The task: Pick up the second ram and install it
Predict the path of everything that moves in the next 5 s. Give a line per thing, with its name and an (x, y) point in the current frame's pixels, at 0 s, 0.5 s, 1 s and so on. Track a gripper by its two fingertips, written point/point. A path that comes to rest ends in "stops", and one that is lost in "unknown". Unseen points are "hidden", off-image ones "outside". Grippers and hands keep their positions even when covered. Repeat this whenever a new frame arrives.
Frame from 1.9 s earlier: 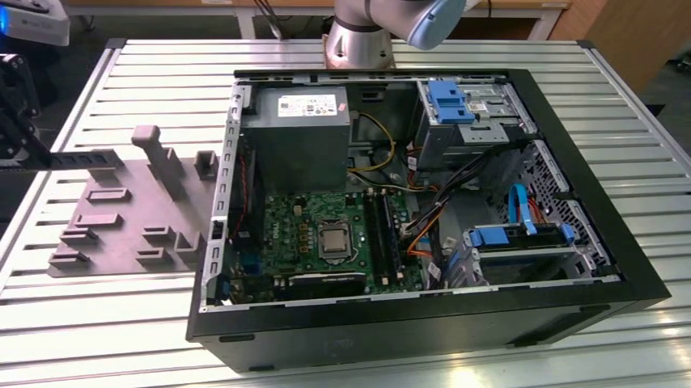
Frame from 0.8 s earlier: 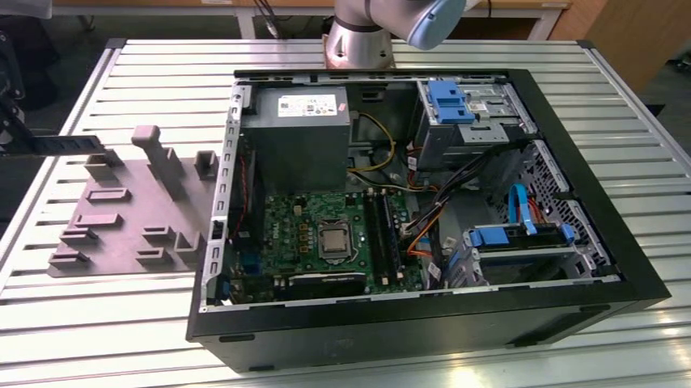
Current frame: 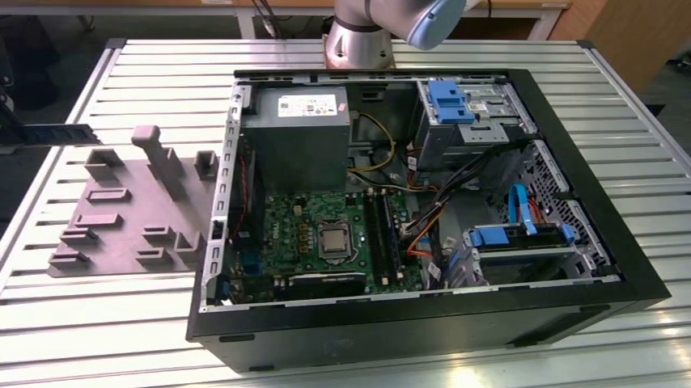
blue RAM stick: (24, 135) (17, 129) (10, 122) (4, 116) (3, 115) (5, 115) (7, 115) (8, 115) (10, 115) stops
gripper: (24, 145)/(22, 149) (18, 140)/(16, 143) (12, 134)/(10, 137) (5, 127)/(3, 131) (5, 127)/(3, 130) (7, 127)/(5, 130) (10, 127)/(8, 130) stops

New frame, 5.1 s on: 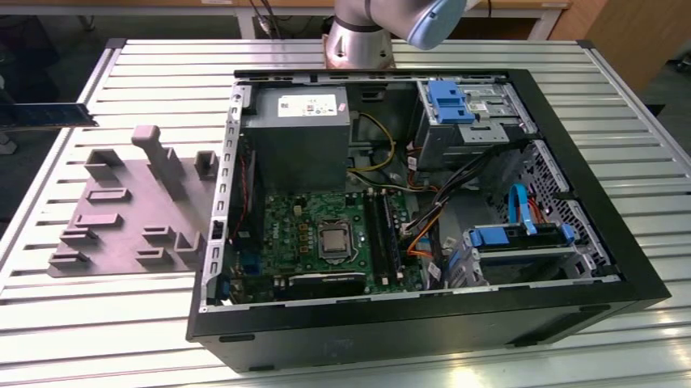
blue RAM stick: (14, 115) (17, 115) (19, 115) (21, 115) (23, 115) (25, 115) (28, 115) (30, 115) stops
gripper: (15, 127)/(13, 130) (17, 127)/(15, 130) (19, 127)/(17, 130) (22, 126)/(20, 130) (25, 126)/(23, 130) (27, 126)/(25, 130) (29, 126)/(27, 130) (31, 126)/(29, 129) (33, 126)/(31, 129) stops

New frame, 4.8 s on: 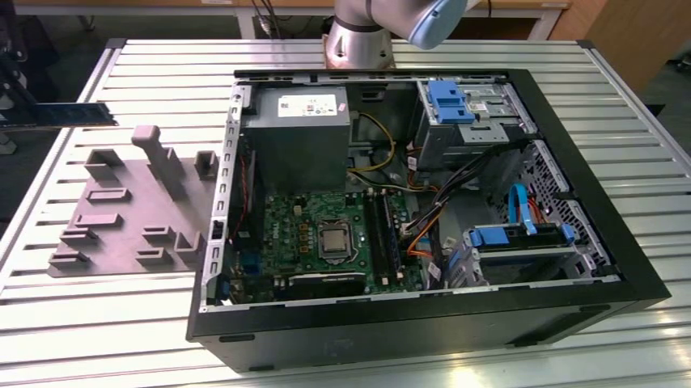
blue RAM stick: (35, 114) (36, 114) (37, 114) (39, 114) (41, 114) (44, 114) (47, 114) (50, 114) (53, 114) stops
gripper: (36, 126)/(34, 129) (37, 126)/(36, 129) (39, 126)/(37, 129) (40, 126)/(39, 129) (43, 126)/(41, 129) (46, 126)/(45, 129) (49, 126)/(48, 129) (52, 126)/(50, 129) (55, 125)/(53, 129) stops

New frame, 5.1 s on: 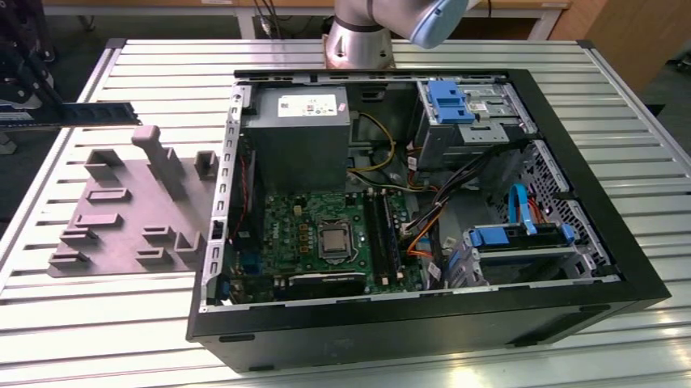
blue RAM stick: (59, 114) (62, 114) (66, 114) (69, 114) (72, 114) (75, 114) (78, 114) (82, 114) (84, 114) (87, 113) (90, 113)
gripper: (61, 125)/(59, 129) (64, 125)/(62, 128) (67, 125)/(65, 128) (70, 125)/(68, 128) (73, 125)/(71, 128) (76, 125)/(75, 128) (79, 125)/(78, 128) (82, 125)/(81, 128) (85, 125)/(83, 128) stops

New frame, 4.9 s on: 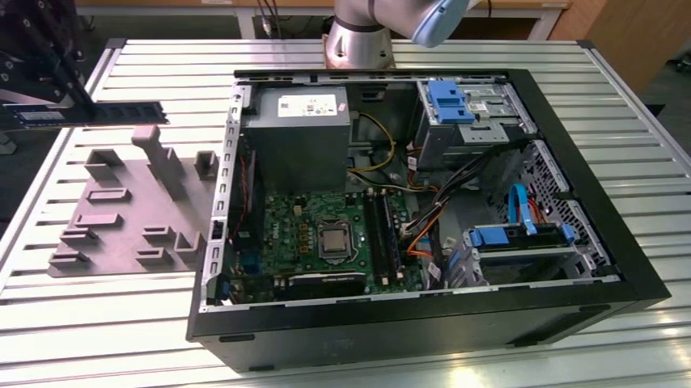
blue RAM stick: (90, 113) (92, 113) (95, 113) (98, 113) (101, 113) (104, 113) (107, 113) (110, 113) (112, 113) (114, 113) (118, 113)
gripper: (90, 124)/(88, 128) (93, 124)/(91, 128) (96, 124)/(95, 127) (99, 124)/(98, 127) (102, 124)/(101, 127) (105, 124)/(103, 127) (107, 124)/(106, 127) (109, 124)/(108, 127) (111, 124)/(110, 127) (113, 124)/(112, 127) (117, 124)/(116, 127)

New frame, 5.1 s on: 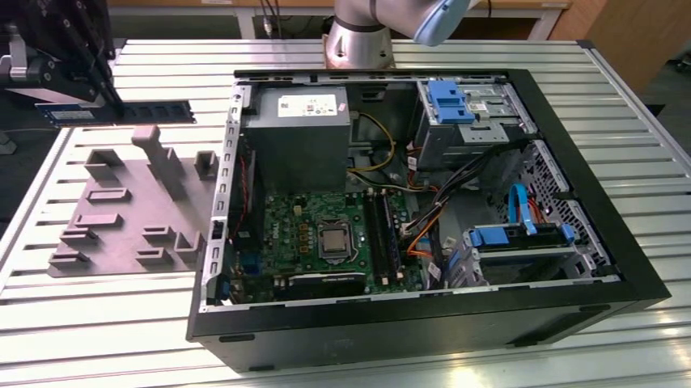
blue RAM stick: (119, 113) (122, 113) (125, 113) (129, 113) (133, 112) (137, 112) (141, 112) (145, 112) (150, 112) (154, 112) (157, 112)
gripper: (118, 124)/(117, 127) (121, 123)/(120, 127) (124, 123)/(123, 127) (127, 123)/(126, 126) (131, 123)/(130, 126) (135, 123)/(134, 126) (139, 123)/(138, 126) (143, 123)/(141, 126) (147, 123)/(146, 126) (152, 123)/(151, 126) (156, 122)/(155, 126)

